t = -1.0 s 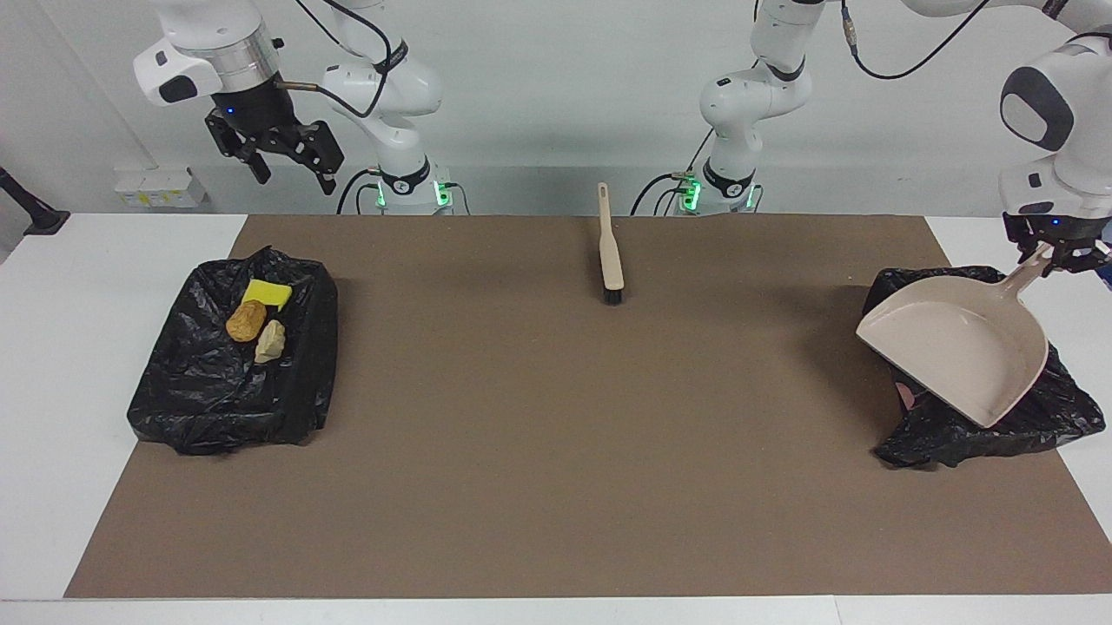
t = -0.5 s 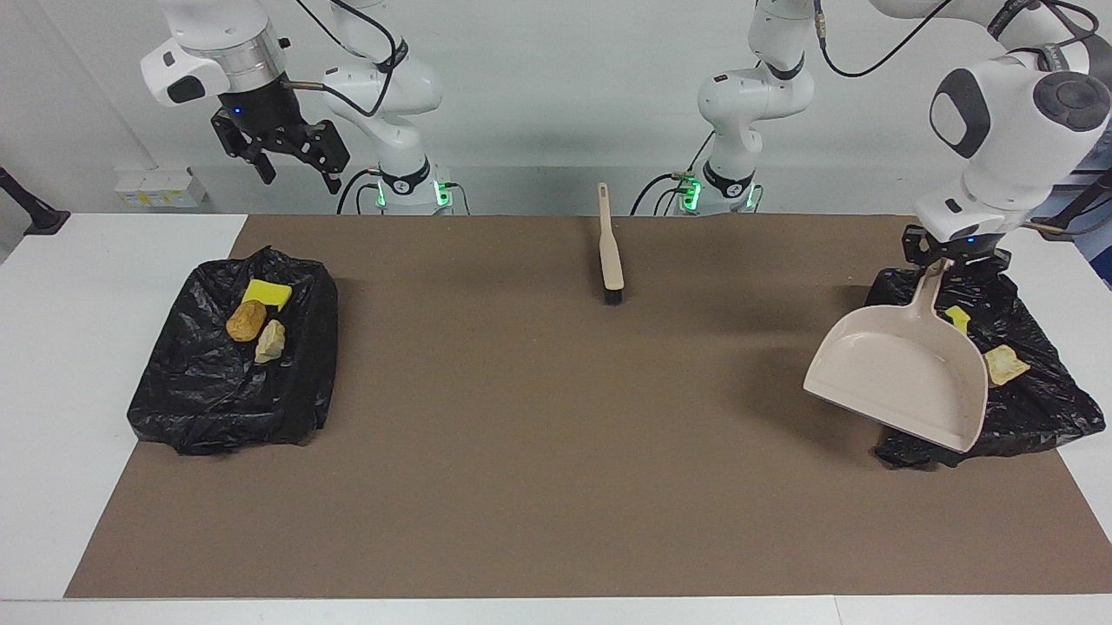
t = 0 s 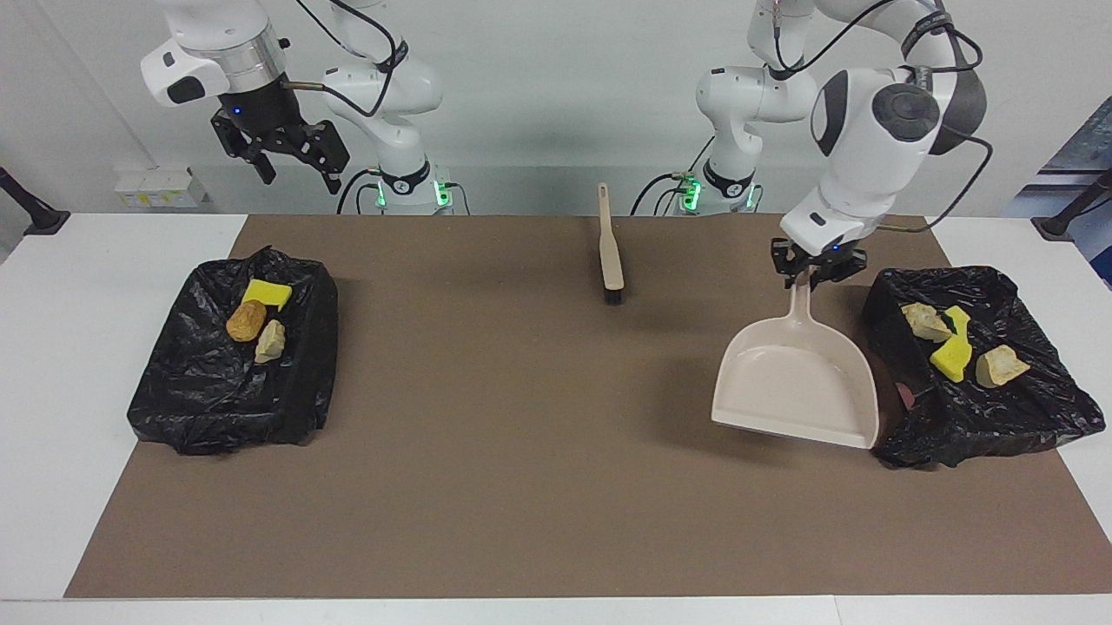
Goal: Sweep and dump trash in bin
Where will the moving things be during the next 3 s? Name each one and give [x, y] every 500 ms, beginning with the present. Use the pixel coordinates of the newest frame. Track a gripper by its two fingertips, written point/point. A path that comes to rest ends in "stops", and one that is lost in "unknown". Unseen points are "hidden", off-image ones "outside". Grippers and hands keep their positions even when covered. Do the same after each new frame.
beige dustpan: [796, 375] [701, 399] [641, 417] stops
robot's left gripper: [793, 285]/[811, 288] [676, 311]/[693, 312] [620, 341]/[638, 340] [629, 338]/[677, 335] [727, 352]/[779, 348] [816, 326]/[872, 326] [846, 263]/[906, 267]

